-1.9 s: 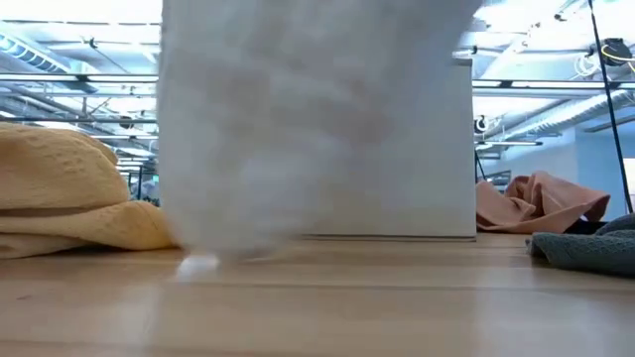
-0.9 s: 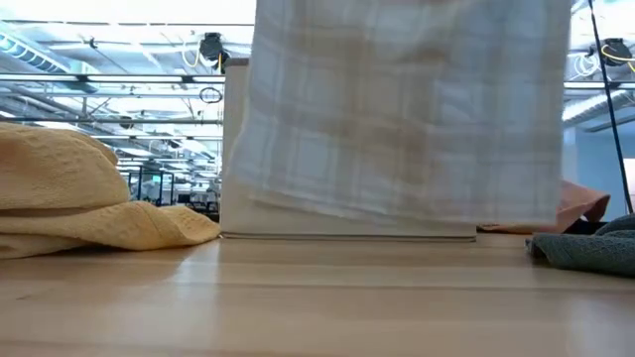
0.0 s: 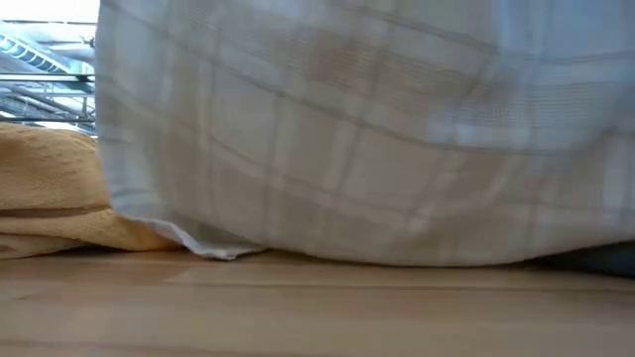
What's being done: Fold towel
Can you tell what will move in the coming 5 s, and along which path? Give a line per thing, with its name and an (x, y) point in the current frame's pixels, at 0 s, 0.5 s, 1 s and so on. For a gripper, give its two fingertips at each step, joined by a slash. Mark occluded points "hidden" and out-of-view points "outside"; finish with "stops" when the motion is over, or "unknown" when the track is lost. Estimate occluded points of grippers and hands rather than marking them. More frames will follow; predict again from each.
white and beige plaid towel: (372, 124) (325, 161) (332, 203) (332, 212) (332, 221) (333, 228) (335, 229) (340, 226) (353, 210) stops
left gripper: outside outside (210, 107)/(224, 99) (135, 126)/(184, 118) (60, 144)/(144, 136) (3, 174)/(112, 163) (19, 251)/(113, 226) (50, 309)/(124, 275) (131, 296)/(177, 268) (162, 289)/(217, 253) (129, 290)/(183, 252)
right gripper: outside outside (546, 81)/(530, 75) (578, 116)/(567, 107) (609, 151)/(605, 138) (633, 185)/(633, 171) (633, 220)/(633, 205) (633, 225)/(633, 211) (633, 133)/(633, 123) stops

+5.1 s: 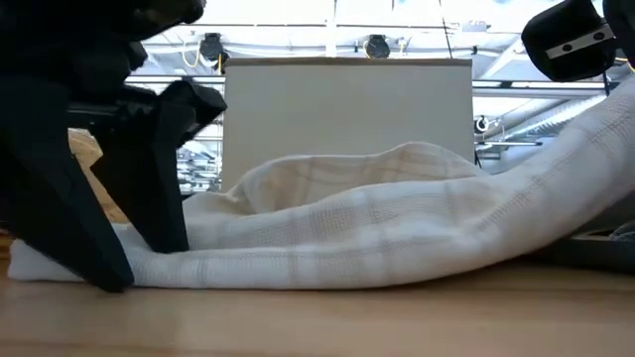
white and beige plaid towel: (352, 211) (365, 211) (376, 194) (387, 152) (398, 111) (394, 113) (372, 131) (327, 166) (344, 201) (377, 236) (375, 242)
left gripper: (122, 291)/(177, 252) (170, 278)/(198, 254) (198, 270)/(211, 256) outside outside outside outside outside outside (277, 149)/(284, 141) (285, 130)/(292, 123)
right gripper: (633, 129)/(633, 119) (633, 129)/(633, 119) (633, 129)/(633, 119) outside outside outside outside outside outside (552, 148)/(537, 140) (579, 113)/(546, 114)

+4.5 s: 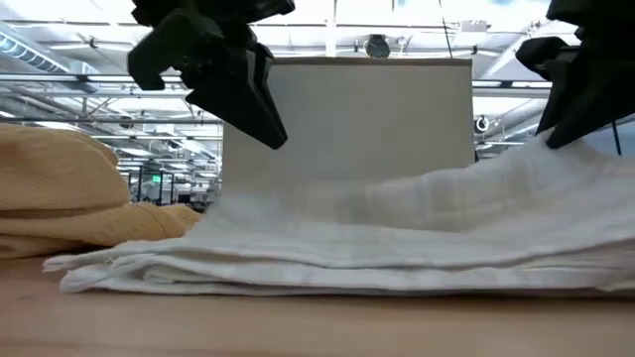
white and beige plaid towel: (377, 236) (375, 242) (372, 248) (372, 248) (372, 248) (382, 248) (391, 248) (394, 239) (387, 218) (412, 216) (417, 228)
left gripper: (277, 149)/(284, 141) (285, 130)/(292, 123) (293, 112)/(300, 105) (225, 134)/(241, 128) (116, 220)/(170, 220) (138, 242)/(175, 234) (160, 264)/(181, 248) (184, 243)/(194, 221) (211, 156)/(216, 134) (305, 129)/(309, 117) (357, 178)/(361, 162)
right gripper: (552, 148)/(537, 140) (579, 113)/(546, 114) (607, 77)/(555, 88) (594, 63)/(530, 77) (565, 105)/(497, 113) (528, 140)/(471, 143) (491, 175)/(444, 173) (460, 212)/(424, 206) (438, 255)/(411, 245) (430, 253)/(403, 243) (429, 253)/(399, 241)

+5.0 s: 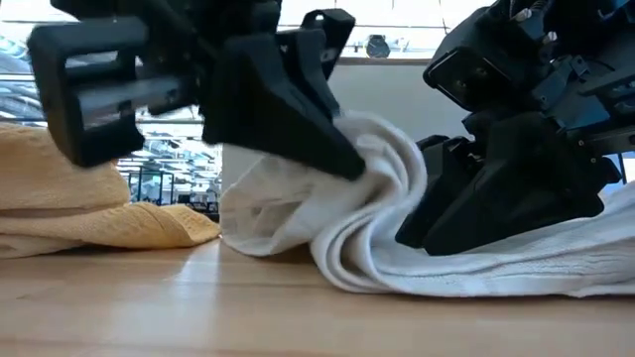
white and beige plaid towel: (417, 228) (418, 226) (420, 225) (413, 228) (375, 249) (367, 250) (367, 251) (367, 255) (366, 240) (362, 203) (380, 209)
cardboard box: (348, 149) (348, 149) (348, 149) (348, 149) (348, 149) (348, 149) (350, 149) (357, 150) stops
left gripper: (357, 178)/(361, 162) (382, 166)/(387, 150) (407, 153)/(413, 138) (434, 117)/(441, 103) (433, 35)/(440, 24) (303, 137)/(307, 130) (244, 206)/(252, 199) (248, 232)/(264, 224) (265, 187)/(276, 180) (303, 75)/(310, 70) (339, 89)/(347, 83)
right gripper: (429, 253)/(399, 241) (430, 254)/(400, 242) (432, 254)/(402, 242) (434, 255)/(403, 243) (434, 255)/(403, 243) (434, 255)/(403, 243) (437, 255)/(406, 244) (455, 258)/(420, 247) (451, 257)/(417, 246) (439, 256)/(409, 245) (445, 230)/(416, 223)

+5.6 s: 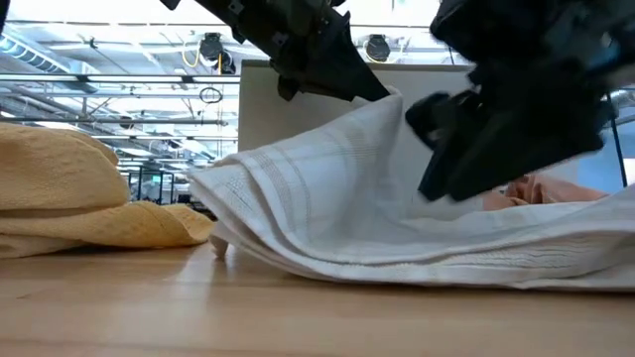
white and beige plaid towel: (402, 215) (402, 215) (398, 211) (409, 213) (424, 216) stops
cardboard box: (360, 150) (360, 150) (352, 151) stops
left gripper: (382, 105)/(391, 97) (382, 105)/(391, 97) (370, 116)/(379, 110) (395, 148)/(404, 142) (431, 184)/(439, 179) (441, 190)/(450, 184) (426, 156)/(438, 152) (374, 161)/(367, 164) (313, 178)/(283, 190) (253, 195)/(198, 215) (295, 172)/(237, 199)
right gripper: (452, 199)/(424, 197) (580, 199)/(542, 199) (529, 229)/(499, 221) (505, 233)/(479, 223) (498, 229)/(476, 219) (487, 196)/(470, 186) (477, 187)/(461, 175) (480, 184)/(461, 171) (486, 182)/(462, 168) stops

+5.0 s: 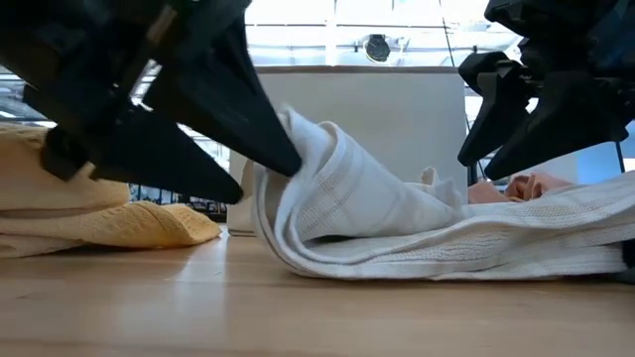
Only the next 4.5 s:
left gripper: (295, 172)/(237, 199) (320, 171)/(261, 193) (346, 169)/(284, 187) (374, 171)/(309, 182) (413, 171)/(340, 179) (439, 182)/(361, 184) (444, 189)/(369, 189) (452, 183)/(377, 188) (473, 174)/(395, 182) (490, 166)/(410, 177)
right gripper: (489, 178)/(461, 163) (510, 191)/(473, 179) (532, 204)/(485, 196) (544, 212)/(487, 207) (536, 210)/(462, 186) (524, 215)/(438, 192) (488, 212)/(428, 183) (464, 207)/(425, 164) (476, 210)/(417, 166) (486, 212)/(410, 167)

